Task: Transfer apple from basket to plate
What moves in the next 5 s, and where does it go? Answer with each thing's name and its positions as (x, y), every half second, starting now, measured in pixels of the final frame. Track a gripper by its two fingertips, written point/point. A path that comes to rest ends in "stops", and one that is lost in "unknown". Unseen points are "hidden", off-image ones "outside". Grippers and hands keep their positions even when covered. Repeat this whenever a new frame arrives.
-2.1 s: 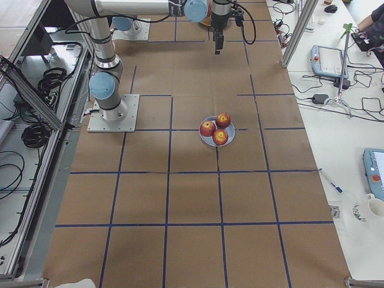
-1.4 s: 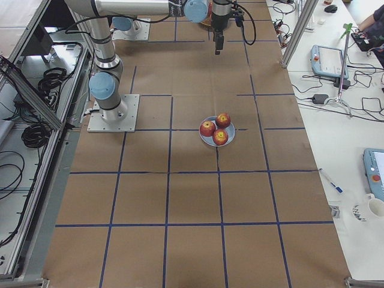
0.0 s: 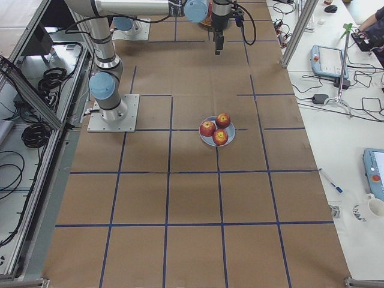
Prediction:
robot's left gripper: outside/(198, 2) outside/(212, 5) (219, 1)/(216, 9) (216, 8)/(216, 14) (215, 13)/(215, 19) (216, 15)/(216, 20) (218, 13)/(218, 17) (220, 19)/(222, 23) (221, 38)/(223, 42) (219, 52)/(222, 56) (217, 57)/(220, 62)

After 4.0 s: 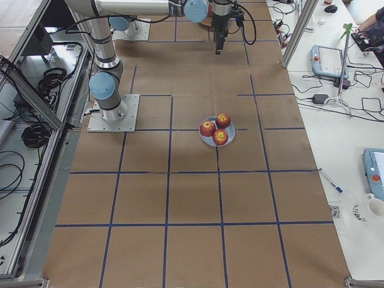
robot's left gripper: (221, 37)/(223, 41) (219, 51)/(222, 55) (217, 57)/(220, 61) (217, 55)/(222, 62) (220, 39)/(225, 47) (217, 12)/(219, 21) outside/(211, 2) outside stops
robot's right gripper: (216, 42)/(218, 54) (216, 42)/(218, 54) (216, 42)/(218, 54) (216, 42)/(218, 54) (216, 41)/(218, 53) (220, 41)/(221, 53) (224, 39)/(226, 51) (228, 34)/(229, 44) (224, 40)/(226, 50) (221, 52)/(223, 61) (215, 56)/(217, 66)

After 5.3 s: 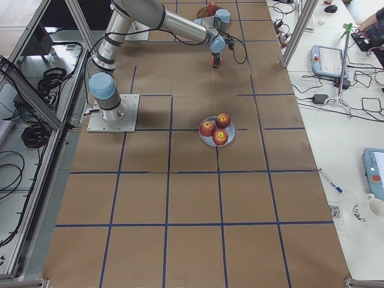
red-yellow apple: (216, 61) (222, 57) (228, 56) (229, 80) (231, 104) (228, 111) (224, 116) (220, 121) stops
robot's right gripper: (213, 58)/(215, 67) (218, 57)/(219, 63) (227, 55)/(228, 61) (233, 76)/(235, 83) (228, 104)/(231, 113) (218, 113)/(221, 122) (217, 118)/(220, 127) (217, 118)/(220, 127) (217, 114)/(223, 128) (224, 95)/(231, 110) (219, 66)/(224, 80)

